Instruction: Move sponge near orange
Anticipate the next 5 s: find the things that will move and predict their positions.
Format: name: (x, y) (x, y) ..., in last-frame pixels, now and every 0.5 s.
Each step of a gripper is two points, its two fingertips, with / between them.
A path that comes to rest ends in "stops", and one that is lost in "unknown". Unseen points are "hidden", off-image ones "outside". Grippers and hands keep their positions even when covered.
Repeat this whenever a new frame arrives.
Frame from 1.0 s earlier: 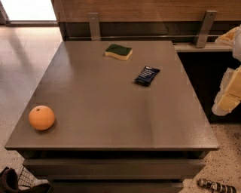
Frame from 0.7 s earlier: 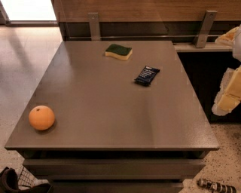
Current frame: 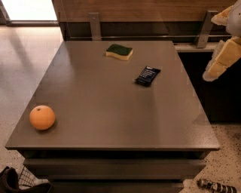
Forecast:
robot gripper with yellow fingers: (206, 78)/(212, 20) (187, 67)/(202, 17) (168, 55)/(191, 13) (154, 48)/(183, 11) (151, 48)/(178, 12) (138, 53)/(161, 22) (125, 57)/(146, 31) (119, 60)/(139, 37) (113, 61)/(133, 42) (114, 60)/(129, 45) (115, 58)/(127, 46)

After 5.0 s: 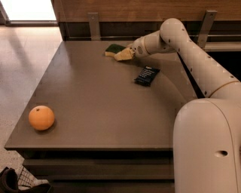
green and yellow sponge: (118, 52) (119, 51) (119, 50) (118, 46) (116, 49) (115, 55) (111, 69) (105, 84) (93, 104) (89, 110) (88, 111)
robot gripper with yellow fingers: (115, 58)/(127, 46) (117, 56)/(125, 47) (118, 55)/(125, 47) (118, 52)/(126, 42) (117, 54)/(126, 43) (116, 62)/(125, 48) (112, 77)/(120, 59) (107, 92)/(111, 72) (99, 111)/(96, 90) (97, 116)/(91, 96) (96, 116)/(90, 97)

